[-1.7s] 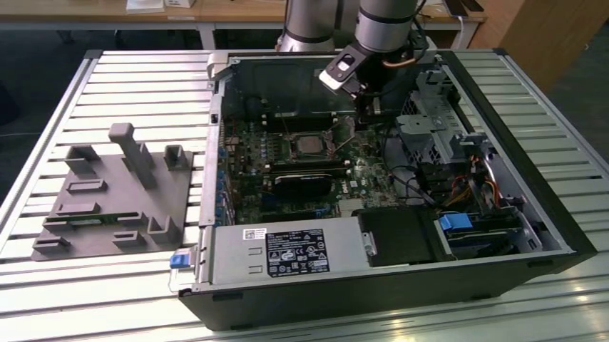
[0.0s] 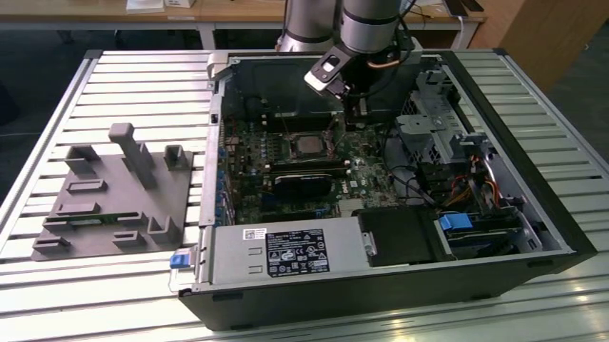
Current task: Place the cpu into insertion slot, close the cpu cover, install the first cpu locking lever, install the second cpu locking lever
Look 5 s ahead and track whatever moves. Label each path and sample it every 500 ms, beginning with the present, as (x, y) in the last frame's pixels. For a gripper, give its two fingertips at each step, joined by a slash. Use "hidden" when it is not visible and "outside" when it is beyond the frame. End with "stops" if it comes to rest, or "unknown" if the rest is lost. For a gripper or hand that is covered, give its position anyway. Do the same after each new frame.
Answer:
metal CPU socket cover: (337, 134) (334, 133) (332, 132) (330, 132) (328, 132) (326, 132) (325, 132) stops
gripper: (348, 136)/(348, 136) (345, 136)/(345, 136) (342, 136)/(342, 136) (338, 137)/(338, 136) (335, 137)/(335, 137) (332, 138)/(332, 137) (329, 139)/(329, 139) (326, 141)/(326, 141) (322, 142)/(322, 142) stops

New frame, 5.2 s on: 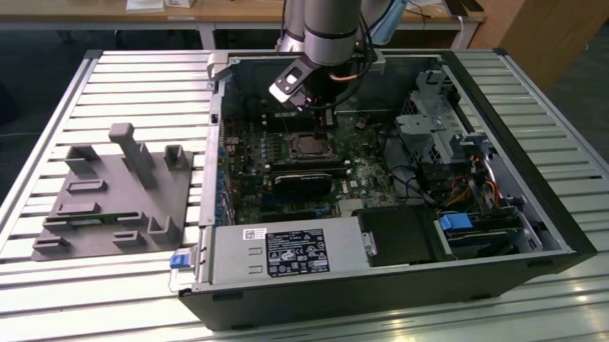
metal CPU socket cover: (321, 133) (319, 134) (317, 135) (314, 136) (313, 138) (312, 140) stops
gripper: (320, 143)/(320, 143) (319, 144)/(319, 144) (314, 145)/(314, 145) (309, 146)/(309, 146) stops

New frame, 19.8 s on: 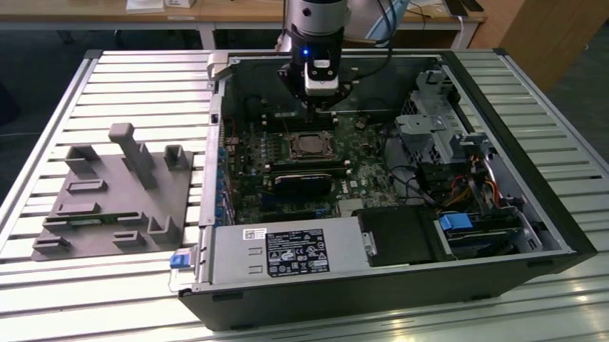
gripper: (312, 126)/(312, 126) (312, 126)/(312, 126) (312, 126)/(312, 126) (311, 126)/(310, 126) (310, 126)/(310, 126) (310, 126)/(309, 126) (310, 126)/(309, 126) (309, 126)/(309, 126) (308, 126)/(308, 126) (299, 126)/(299, 126) (284, 127)/(284, 127)

